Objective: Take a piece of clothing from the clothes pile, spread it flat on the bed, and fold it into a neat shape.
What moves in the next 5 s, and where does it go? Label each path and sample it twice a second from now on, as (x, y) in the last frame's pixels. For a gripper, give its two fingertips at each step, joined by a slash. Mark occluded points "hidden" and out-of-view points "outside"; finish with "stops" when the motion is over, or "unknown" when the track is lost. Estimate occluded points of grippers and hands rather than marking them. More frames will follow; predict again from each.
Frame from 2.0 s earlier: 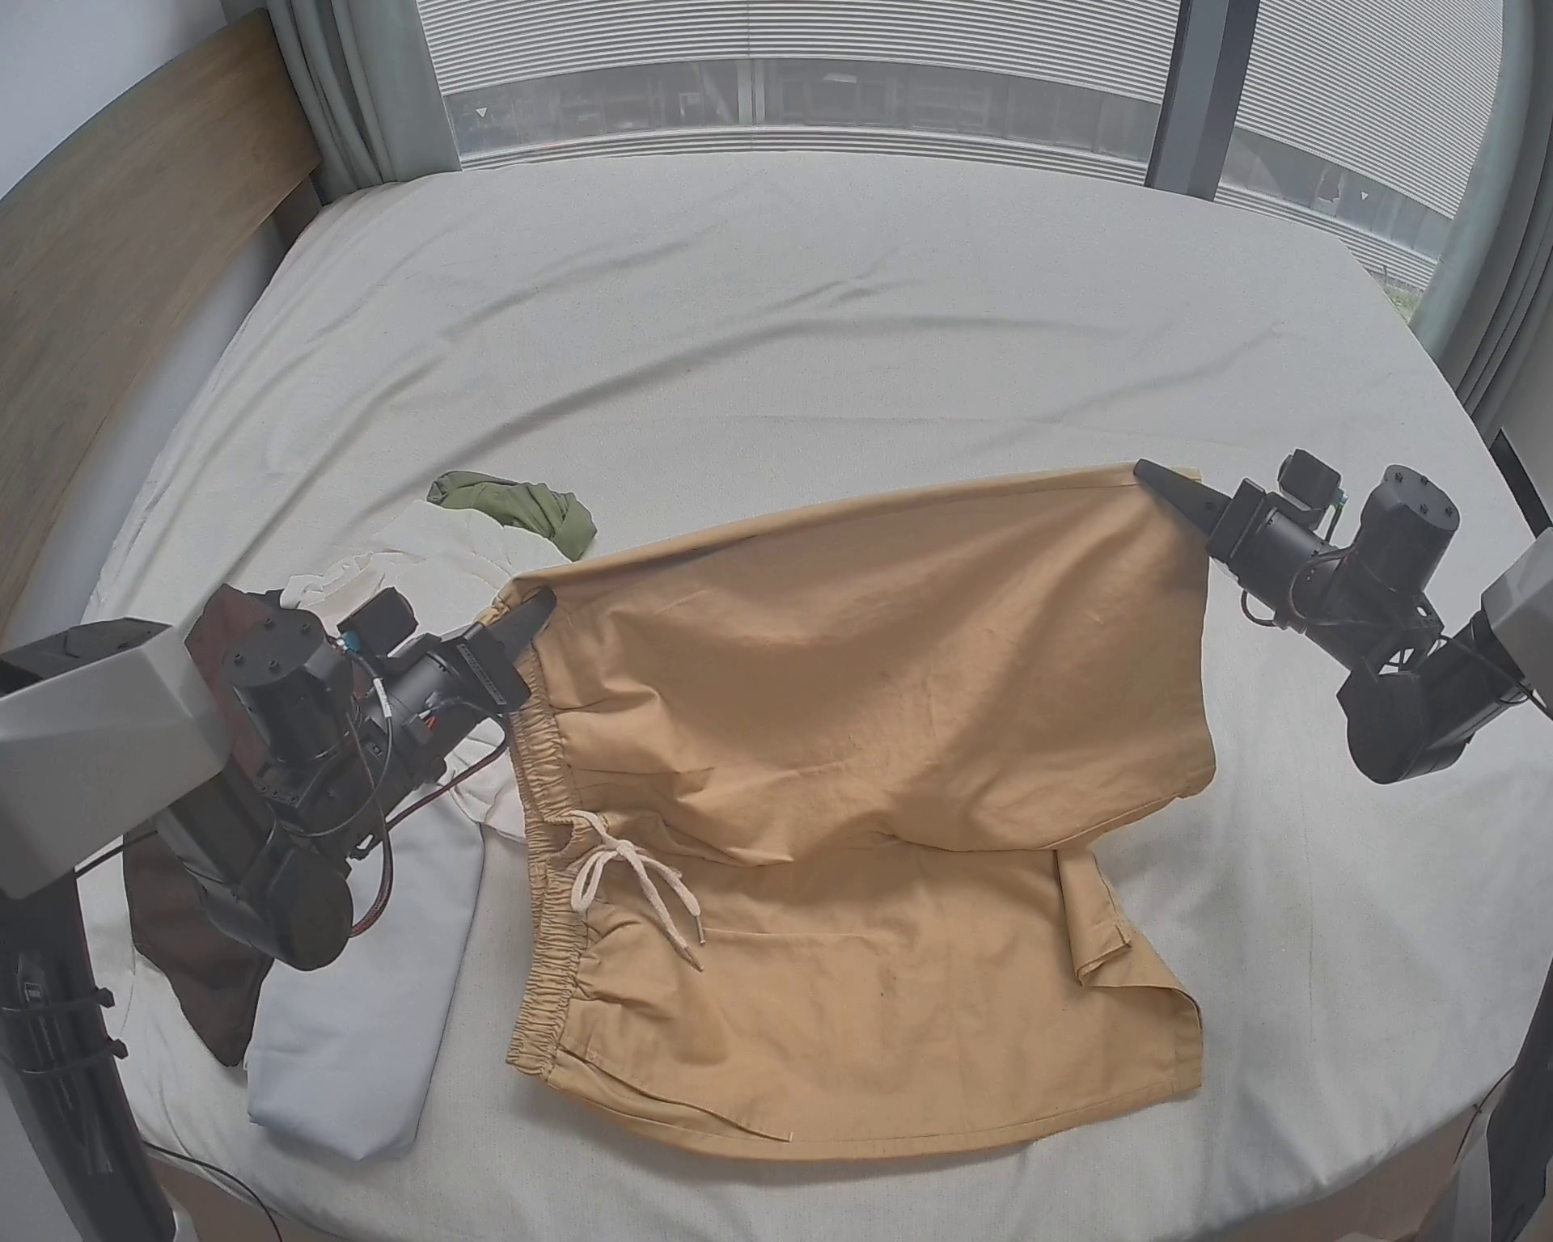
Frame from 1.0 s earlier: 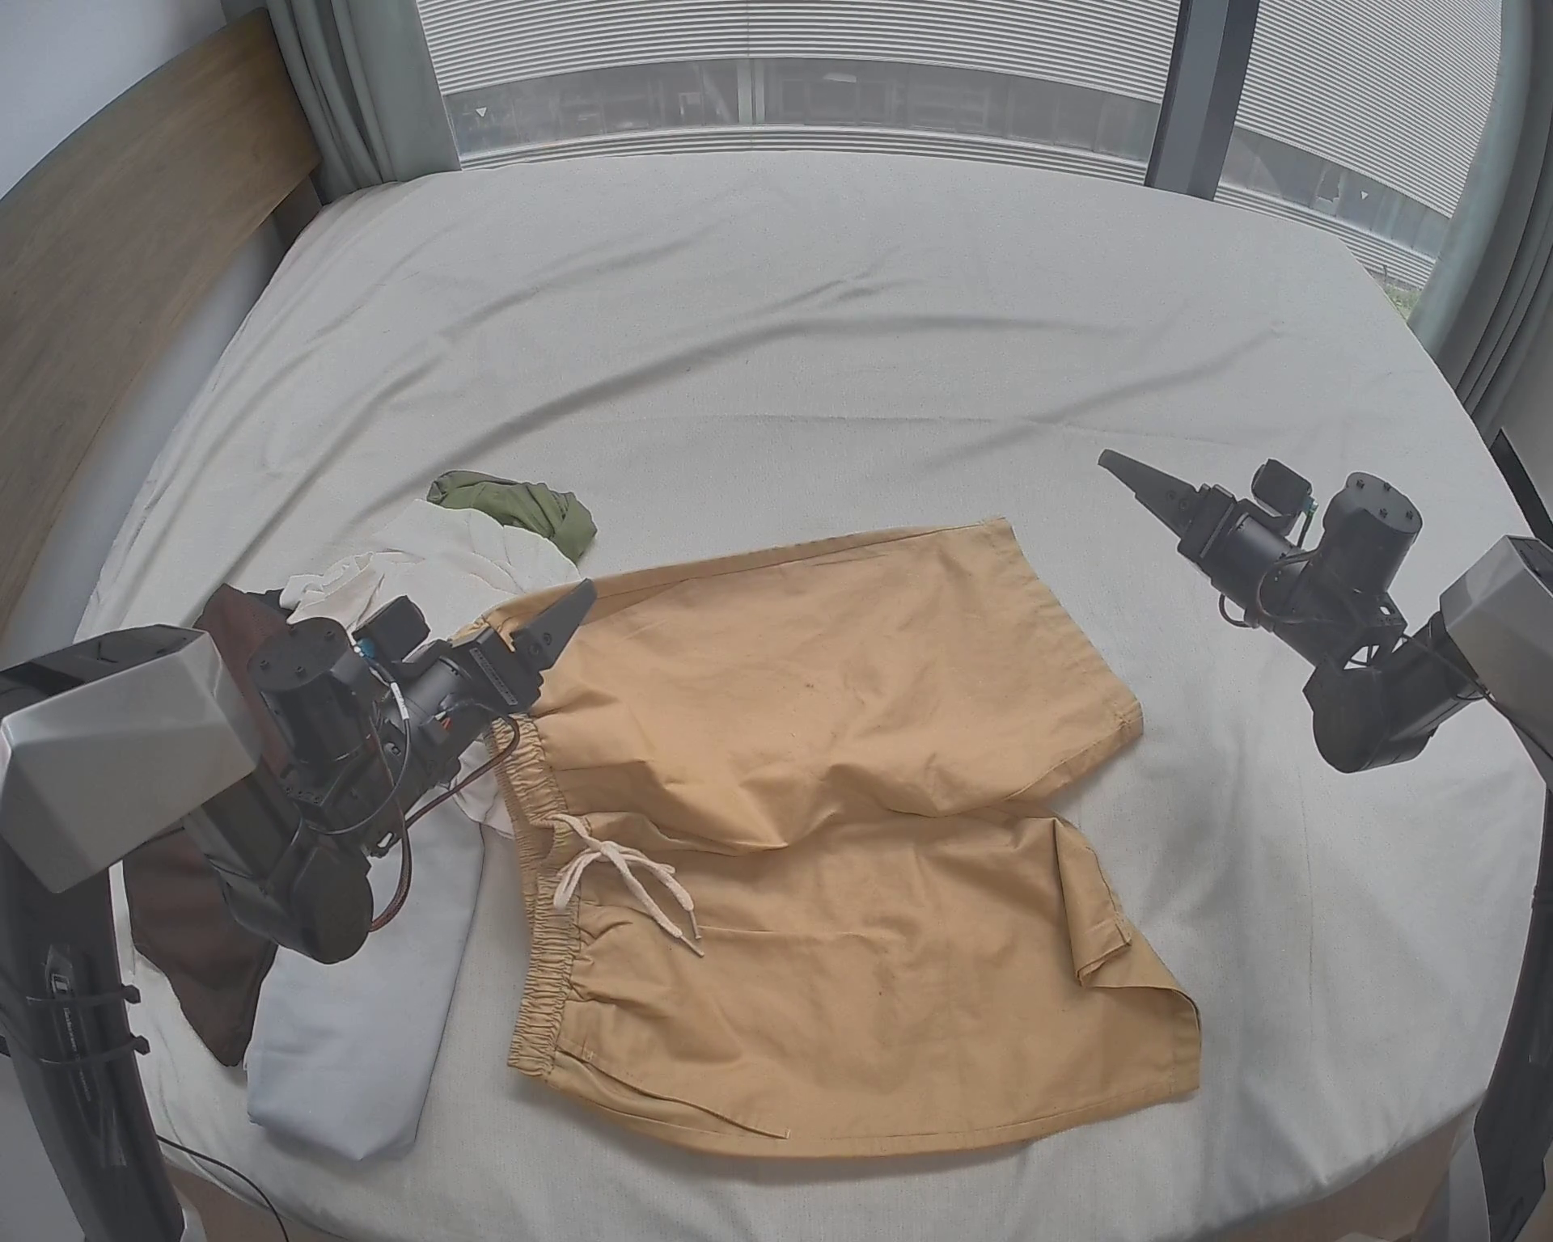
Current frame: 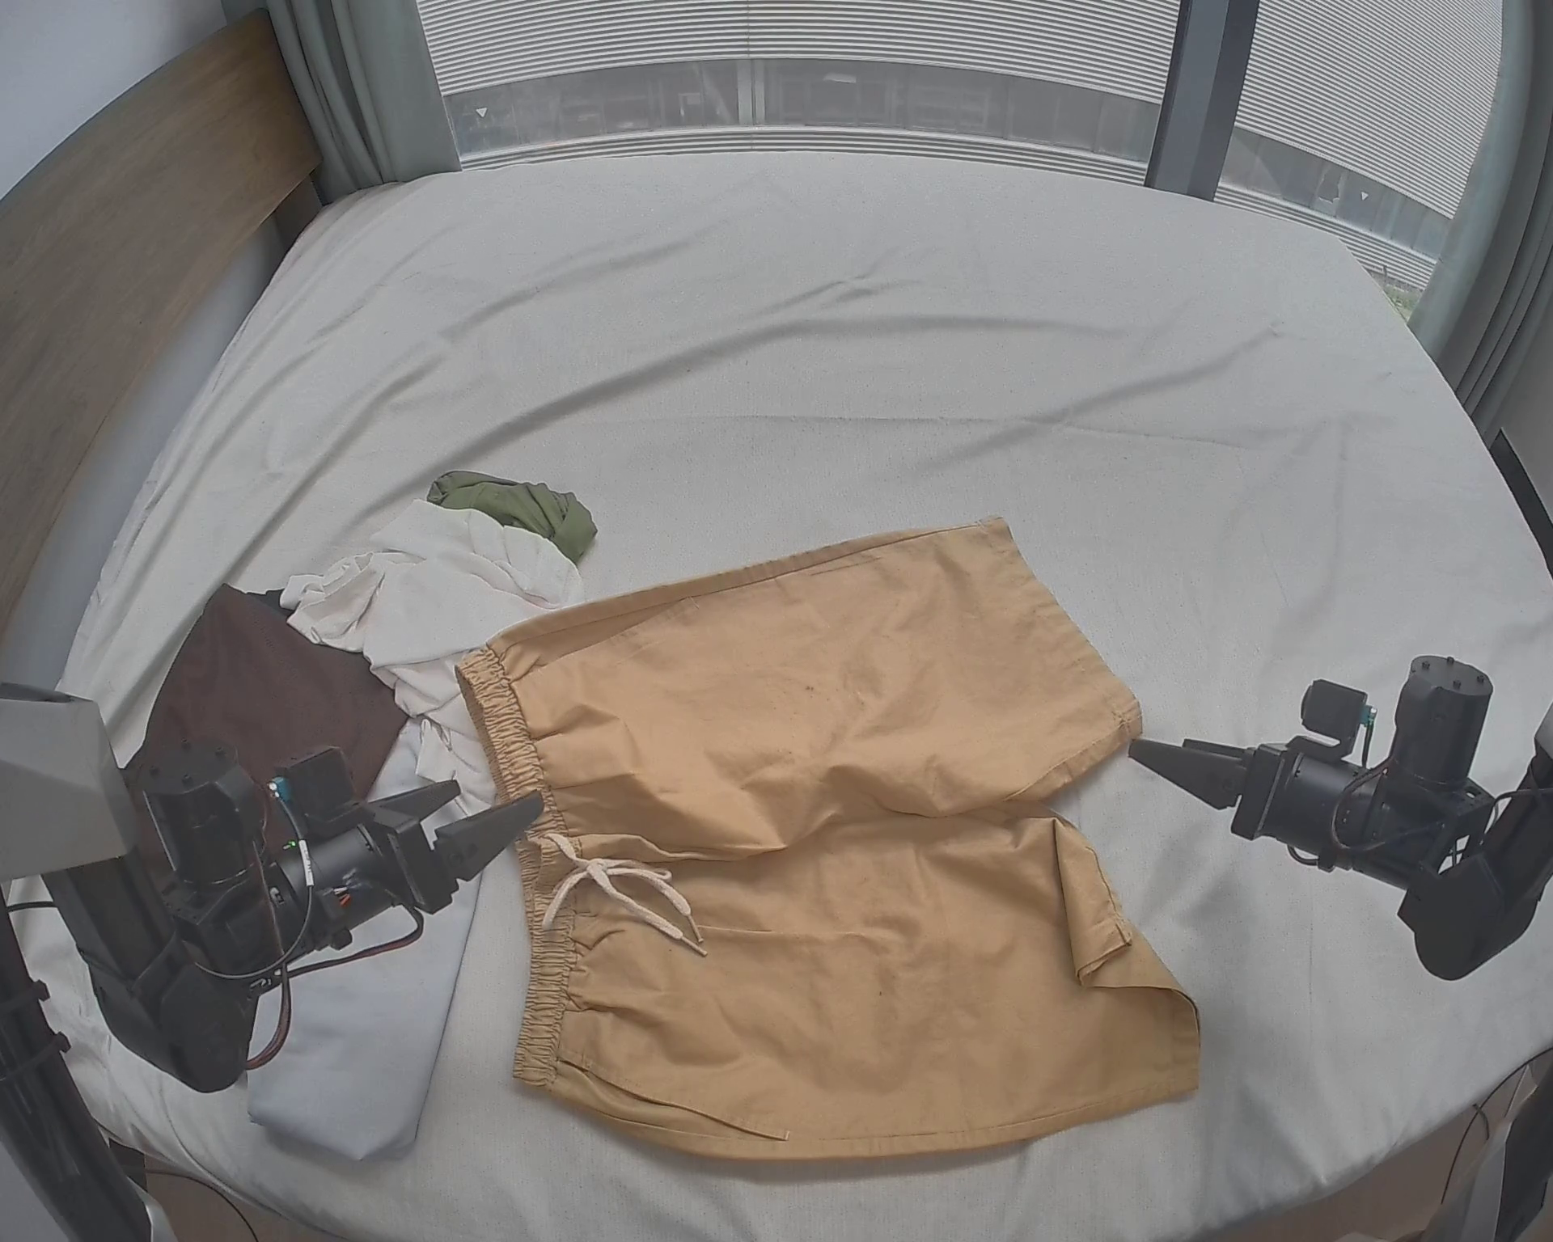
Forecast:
robot's left gripper: (458, 788)/(537, 804) (494, 821)/(570, 857) (506, 830)/(583, 868) (510, 832)/(586, 872) (510, 835)/(587, 874) (514, 840)/(591, 879) (516, 845)/(593, 883) (518, 847)/(595, 885) (523, 852)/(600, 891) (529, 862)/(607, 903) (532, 877)/(610, 919)
robot's right gripper: (1136, 744)/(1188, 743) (1109, 842)/(1166, 832) (1072, 904)/(1132, 892) (1058, 941)/(1118, 927) (1059, 930)/(1119, 913) (1065, 917)/(1124, 899) (1084, 920)/(1117, 911) (1109, 909)/(1112, 908) (1155, 832)/(1157, 832) (1181, 794)/(1184, 794) (1178, 783)/(1186, 783)

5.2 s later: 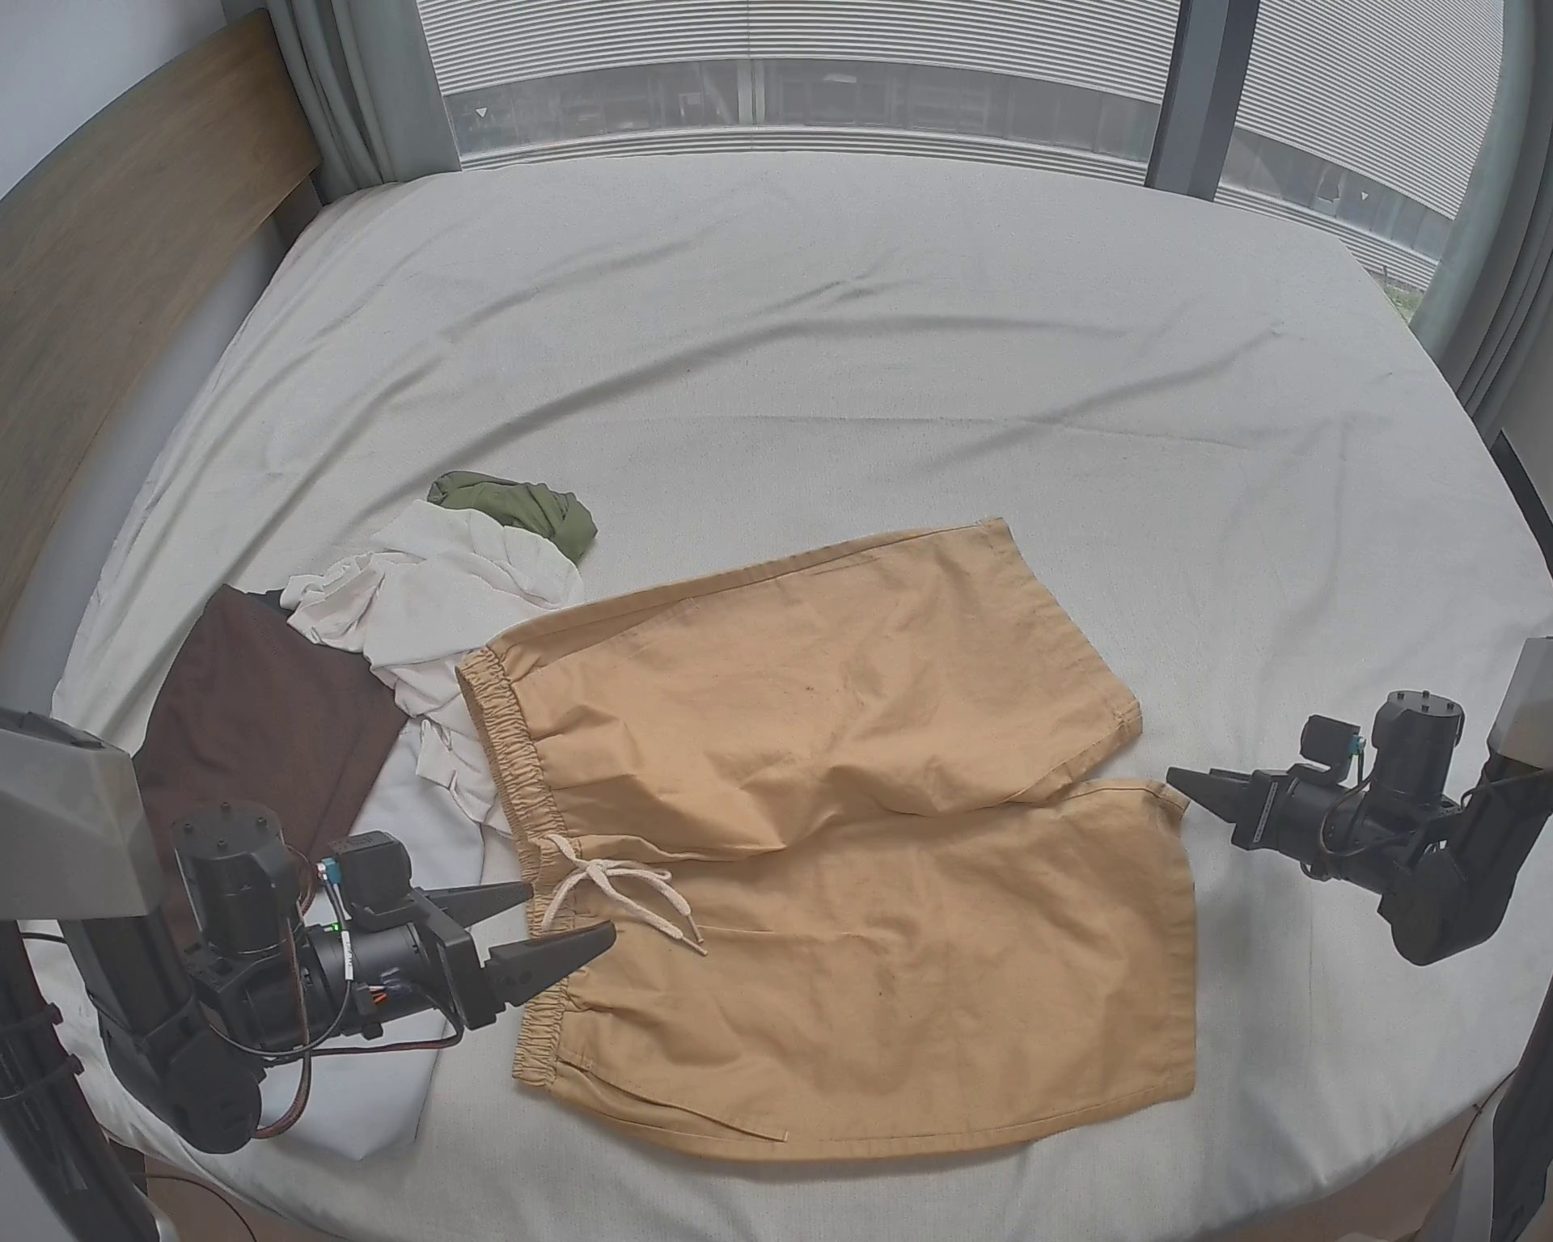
robot's left gripper: (529, 893)/(606, 935) (517, 954)/(595, 1003) (504, 980)/(583, 1022) (499, 1013)/(576, 1044) (515, 1045)/(591, 1074) (535, 1065)/(580, 1082) (550, 1069)/(555, 1072) stops
robot's right gripper: (1173, 760)/(1221, 762) (1173, 731)/(1235, 730) (1165, 731)/(1228, 728) (1163, 734)/(1226, 731) (1161, 738)/(1224, 735) (1159, 742)/(1222, 739) (1157, 762)/(1221, 756) (1151, 876)/(1220, 854) (1166, 997)/(1235, 963) (1159, 1055)/(1228, 1014) (1135, 1098)/(1203, 1054)

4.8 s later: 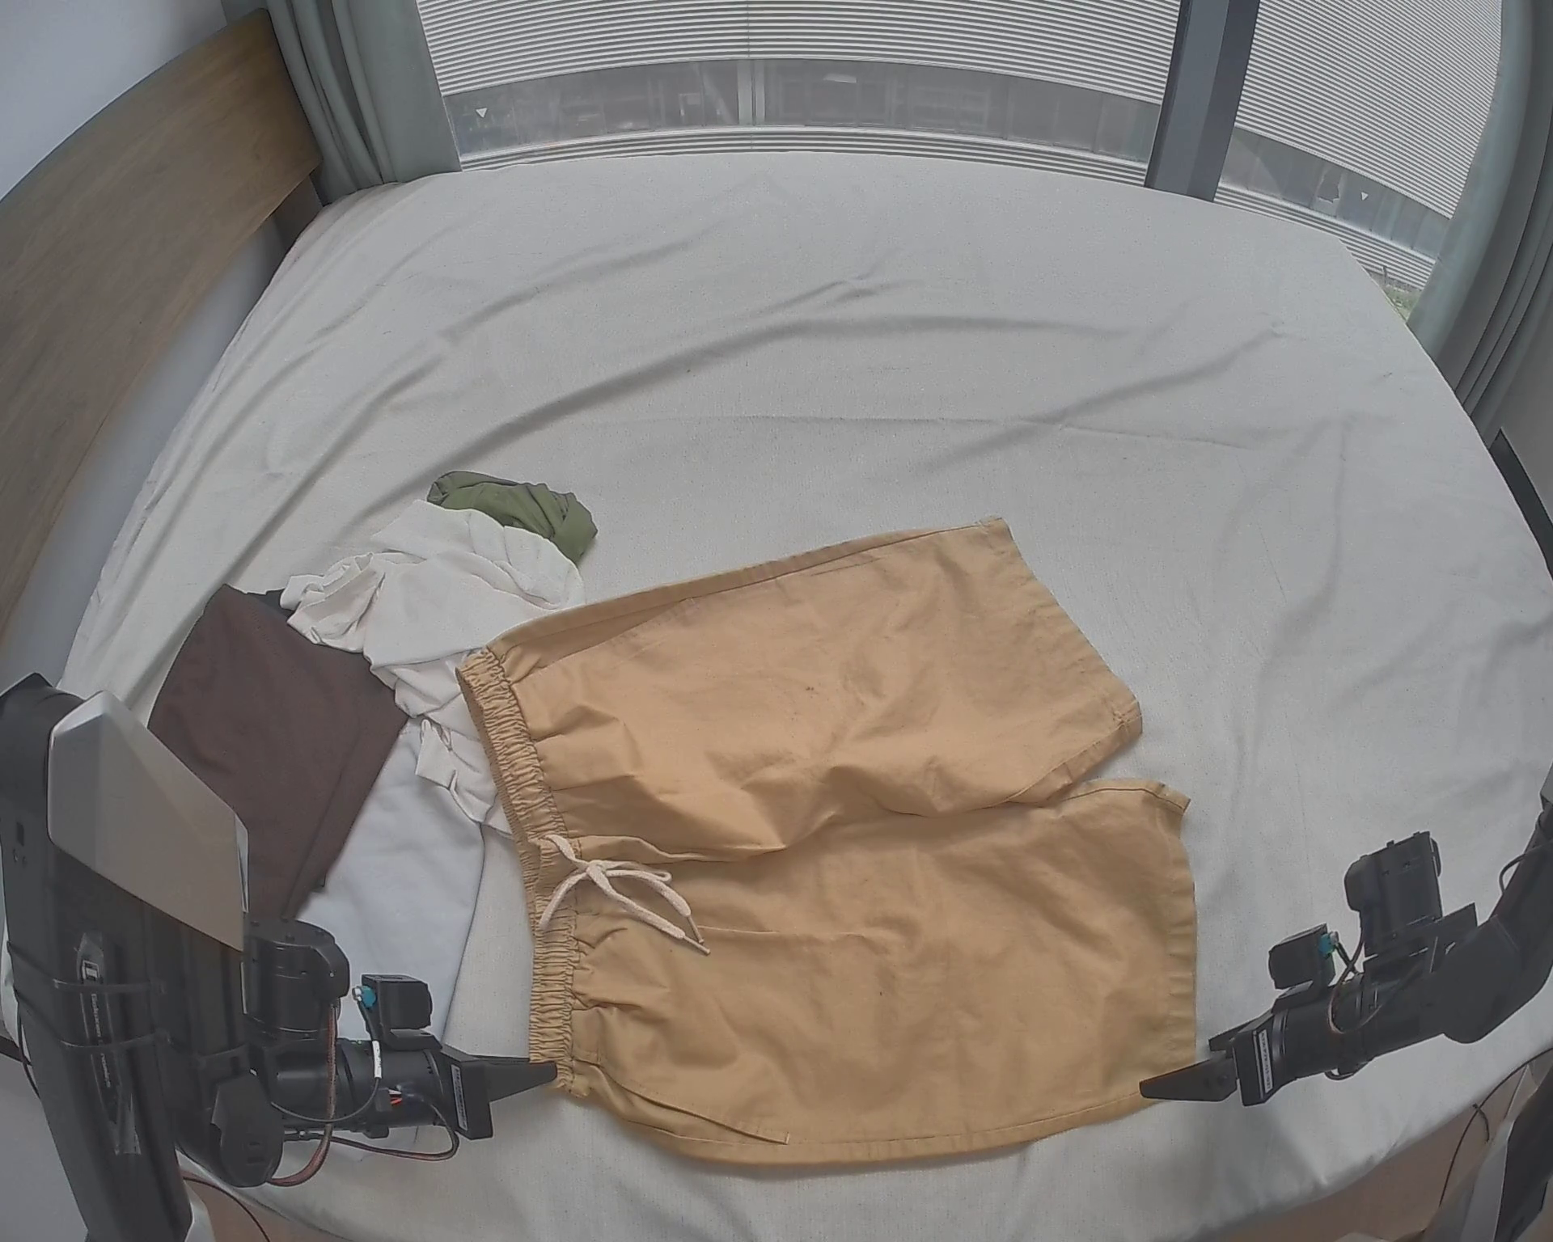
tan shorts: (842, 849) (842, 849) (842, 849) (843, 850) (845, 855) (847, 863) (849, 866) (847, 847) (844, 822) (841, 803) (840, 810)
robot's left gripper: (547, 1068)/(553, 1071) (548, 1069)/(553, 1071) (548, 1069)/(553, 1071) (549, 1072)/(554, 1074) (553, 1077)/(558, 1079) (544, 1125)/(550, 1127) (540, 1058)/(545, 1061) (550, 1017)/(555, 1019) (546, 970)/(550, 972) (532, 920)/(535, 920) (520, 945)/(524, 946)
robot's right gripper: (1144, 1084)/(1212, 1039) (1128, 1103)/(1196, 1060) (1121, 1100)/(1185, 1061) (1155, 1082)/(1159, 1080) (1155, 1097)/(1159, 1095) (1160, 1118)/(1164, 1116) (1166, 1063)/(1169, 1060) (1172, 976)/(1176, 974) (1171, 887)/(1175, 886) (1177, 829)/(1180, 828) (1175, 891)/(1178, 889)

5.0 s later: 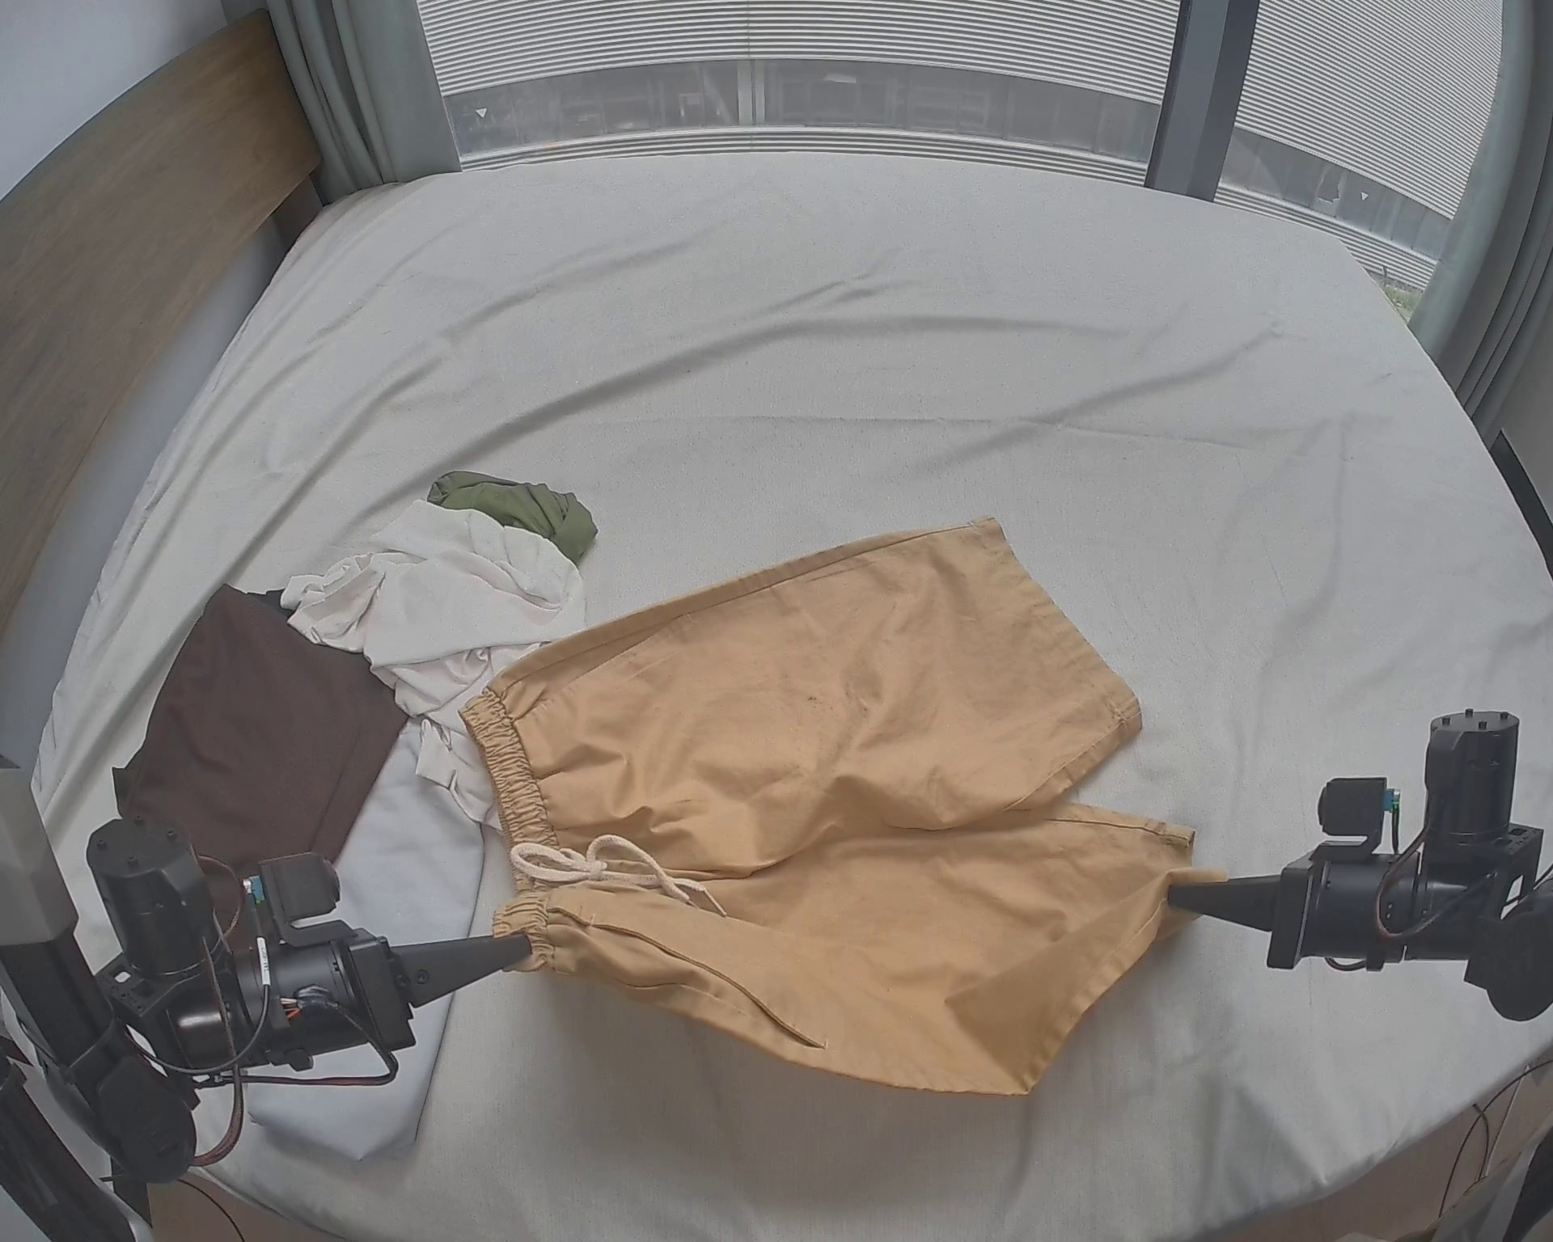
tan shorts: (840, 810) (840, 803) (849, 757) (848, 739) (847, 721) (842, 704) (839, 696) (833, 697) (822, 710) stops
robot's left gripper: (520, 945)/(524, 946) (516, 927)/(520, 928) (511, 878)/(514, 879) (494, 865)/(498, 865) (481, 808)/(485, 808) (482, 793)/(486, 792) (477, 762)/(481, 760) (477, 735)/(481, 733) (458, 727)/(486, 710) (420, 696)/(476, 647) (455, 761)/(497, 740)
robot's right gripper: (1175, 891)/(1178, 889) (1190, 833)/(1193, 832) (1189, 697)/(1192, 697) (1162, 623)/(1165, 624) (1133, 538)/(1137, 539) (1096, 489)/(1099, 491) (1064, 467)/(1067, 469) (1039, 475)/(1042, 476) (1011, 466)/(1037, 474) (1000, 469)/(1067, 490) (1068, 592)/(1127, 620)

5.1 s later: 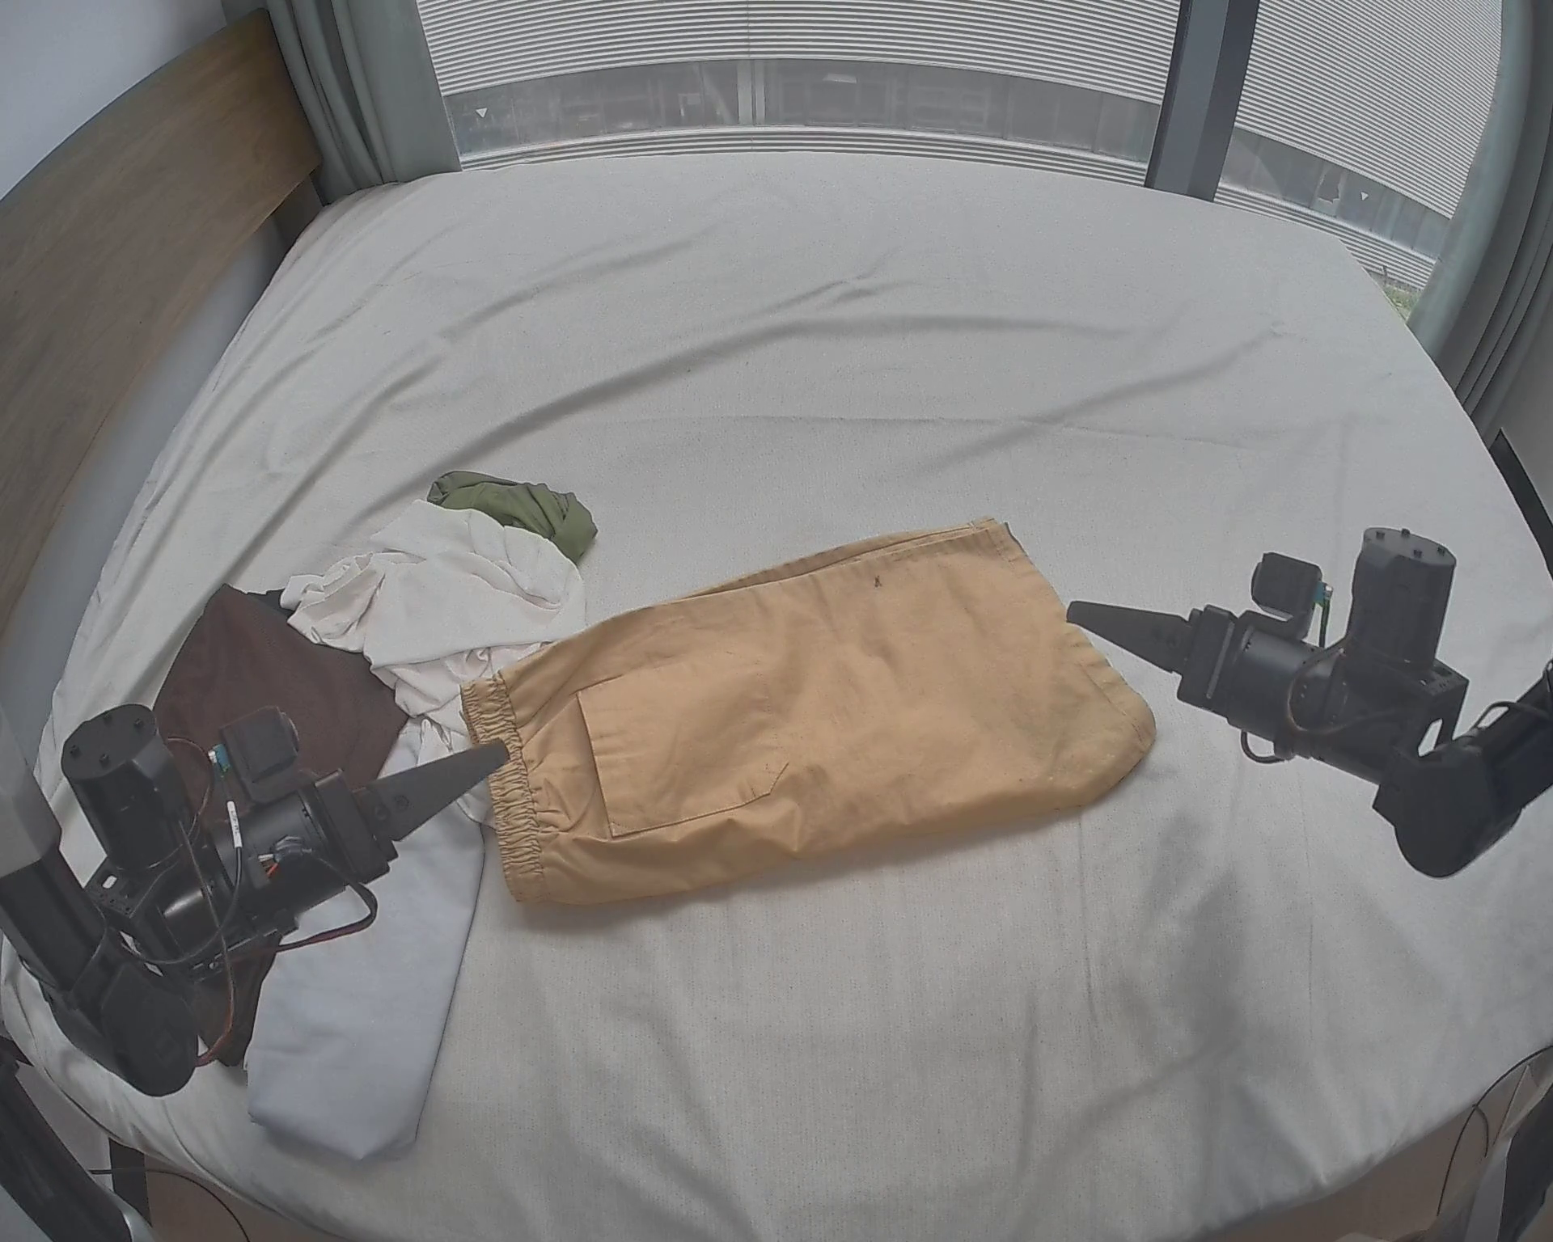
tan shorts: (818, 716) (818, 716) (818, 716) (818, 716) (818, 716) (818, 716) (818, 716) (818, 718) (832, 740) (861, 780) (896, 831)
robot's left gripper: (454, 767)/(502, 762) (438, 760)/(519, 807) (433, 769)/(520, 822) (426, 771)/(513, 822) stops
robot's right gripper: (1080, 612)/(1136, 638) (1095, 647)/(1149, 671) (1056, 726)/(1115, 749) (1019, 781)/(1081, 808) (997, 767)/(1057, 799) (970, 729)/(1020, 769) (955, 732)/(1004, 767) (979, 761)/(982, 764) (1000, 800)/(1004, 801) (1038, 854)/(1043, 855) (1087, 948)/(1092, 947)

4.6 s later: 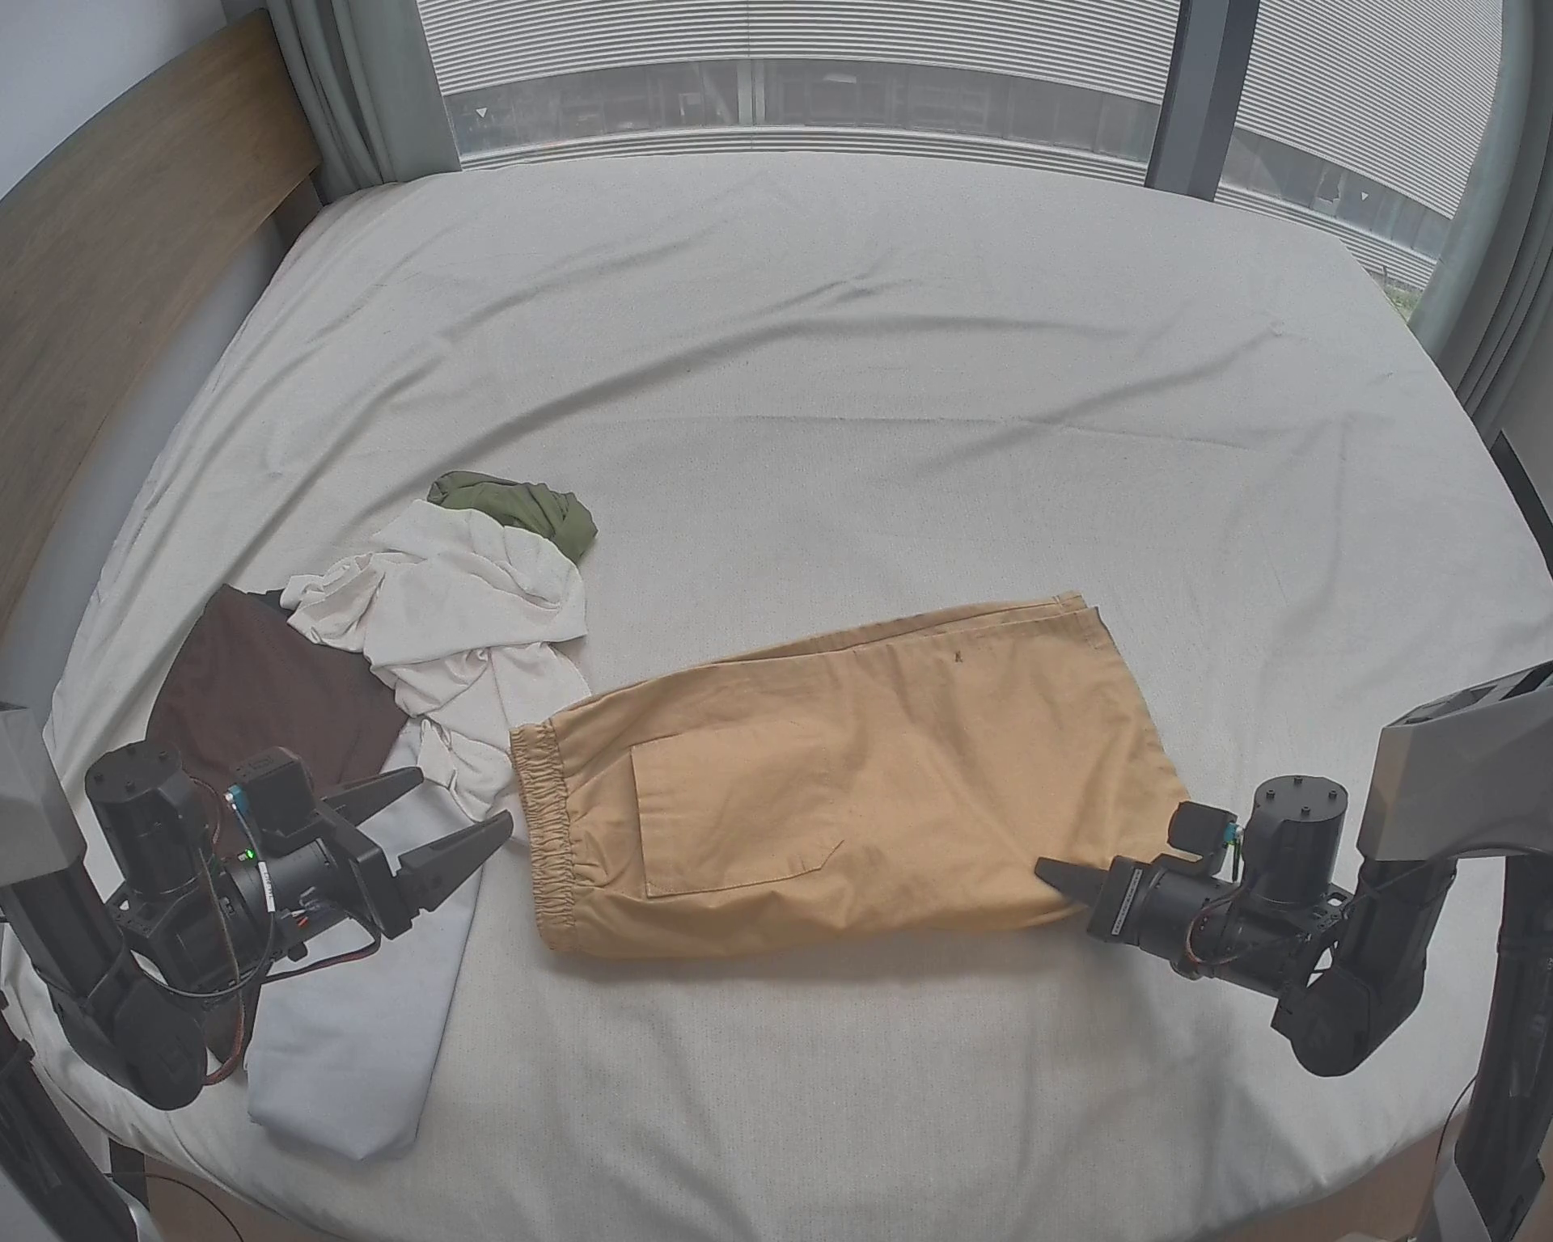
tan shorts: (866, 788) (904, 842) (941, 895) (950, 907) stops
robot's left gripper: (420, 773)/(504, 820) (422, 780)/(507, 827) (424, 783)/(509, 831) (427, 790)/(511, 838) (433, 796)/(517, 845) (449, 813)/(534, 864) (485, 856)/(568, 907) (522, 900)/(604, 945) (562, 937)/(642, 973) (583, 951)/(663, 982) (622, 944)/(698, 958)
robot's right gripper: (1047, 867)/(1051, 868) (1099, 965)/(1105, 964) (1122, 999)/(1128, 998) (1122, 1022)/(1128, 1021) (1107, 980)/(1185, 971) (1209, 877)/(1284, 884) (1196, 774)/(1271, 776) (1119, 746)/(1193, 733) (1115, 749)/(1189, 736) (1108, 762)/(1182, 748) (1097, 777)/(1171, 761)

